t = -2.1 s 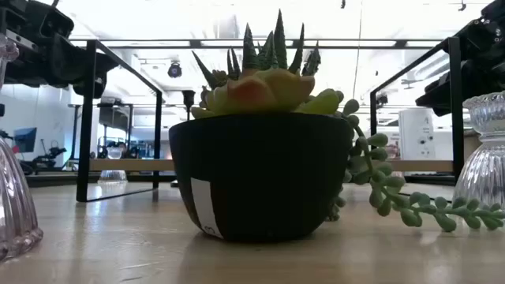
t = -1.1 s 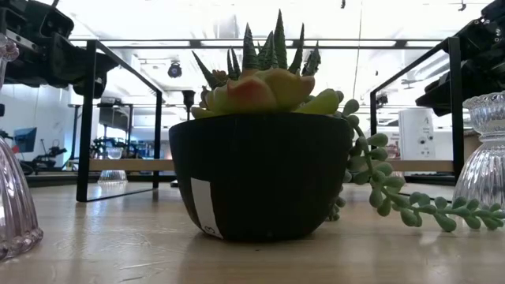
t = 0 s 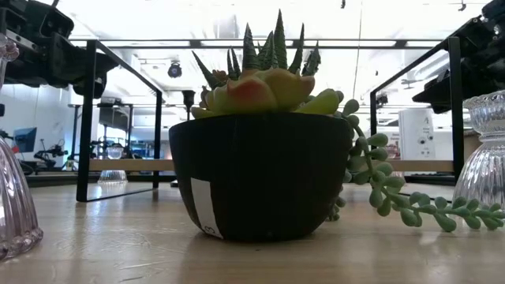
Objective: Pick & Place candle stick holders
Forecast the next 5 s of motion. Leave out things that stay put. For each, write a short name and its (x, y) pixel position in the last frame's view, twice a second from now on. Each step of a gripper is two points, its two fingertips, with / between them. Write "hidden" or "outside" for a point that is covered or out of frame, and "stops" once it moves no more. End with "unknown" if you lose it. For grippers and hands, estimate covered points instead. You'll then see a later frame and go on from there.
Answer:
pink glass candlestick holder: (390, 156) (390, 156) (390, 156) (390, 156) (390, 156) (390, 156) (390, 156) (390, 156) (390, 157) (389, 152) (375, 123)
robot's right gripper: (415, 98)/(415, 98) (404, 20)/(404, 20) outside outside (355, 28)/(355, 28) (381, 90)/(381, 90) (387, 126)/(387, 126) (382, 138)/(385, 139) (385, 152)/(388, 153) (389, 151)/(389, 151) (377, 107)/(378, 107)

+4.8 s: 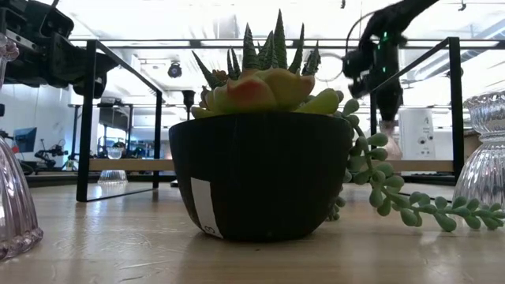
pink glass candlestick holder: (387, 144) (357, 93) (342, 82) (342, 109) (345, 121) (348, 132) (349, 134) (350, 135) stops
robot's right gripper: (387, 128)/(387, 128) (359, 79)/(359, 79) (345, 68)/(345, 69) (344, 89)/(344, 90) (350, 109)/(349, 109) (349, 123)/(349, 123) (348, 123)/(347, 125) (350, 122)/(346, 127) (354, 122)/(348, 128) (355, 115)/(348, 121) (353, 101)/(348, 108)

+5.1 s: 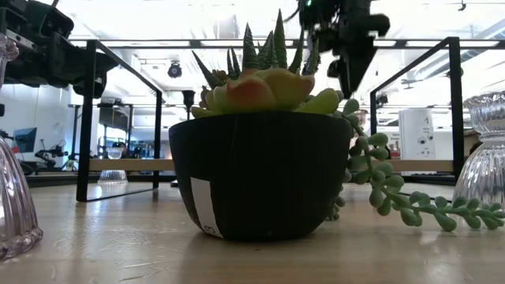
clear ribbed glass candlestick holder: (491, 156) (491, 156) (491, 156) (491, 156) (494, 156) (501, 155) (501, 155) (501, 155) (501, 155) (477, 77) (365, 42)
robot's right gripper: (352, 91)/(347, 99) outside/(379, 19) outside outside/(486, 42) outside/(503, 97) outside outside/(487, 73) (499, 76)/(477, 82) outside/(494, 130) (467, 36)/(464, 38) (342, 13)/(341, 15)

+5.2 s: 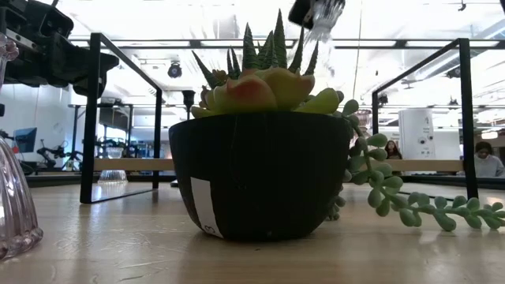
robot's right gripper: (323, 23)/(322, 24) (314, 79)/(314, 80) (309, 110)/(309, 110) (310, 113)/(310, 114) (318, 123)/(318, 124) (317, 123)/(317, 123) (318, 123)/(318, 124) (318, 121)/(317, 127) (316, 111)/(315, 121) (330, 61)/(329, 73) (371, 54)/(370, 57)

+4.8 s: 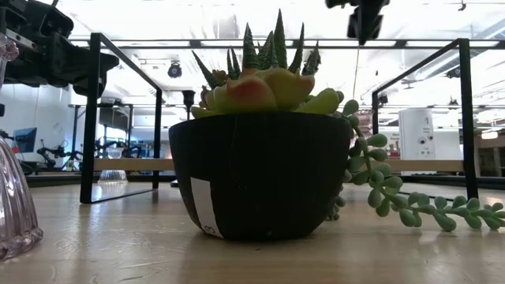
robot's left gripper: (115, 64)/(114, 63) (115, 64)/(114, 63) (115, 64)/(114, 63) (115, 64)/(114, 63) (115, 64)/(114, 63) (115, 64)/(114, 63) (115, 64)/(114, 63) (115, 64)/(114, 63) (117, 64)/(116, 64) (118, 48)/(117, 47) (118, 34)/(117, 34)
robot's right gripper: (363, 34)/(361, 44) (374, 83)/(374, 83) (375, 104)/(375, 104) (373, 101)/(373, 101) (379, 99)/(379, 99) (357, 90)/(357, 90) (350, 33)/(350, 33) outside outside outside outside

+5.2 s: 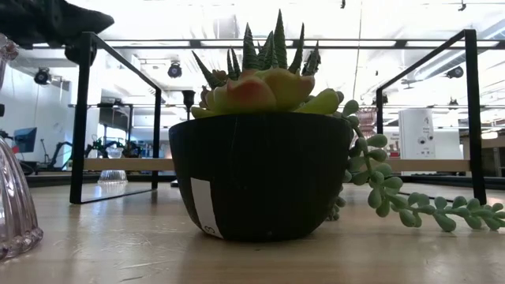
robot's left gripper: (117, 26)/(116, 26) (121, 33)/(120, 33) (131, 3)/(131, 3) outside outside outside outside (61, 6)/outside (32, 33)/outside (6, 73)/outside (9, 49)/outside

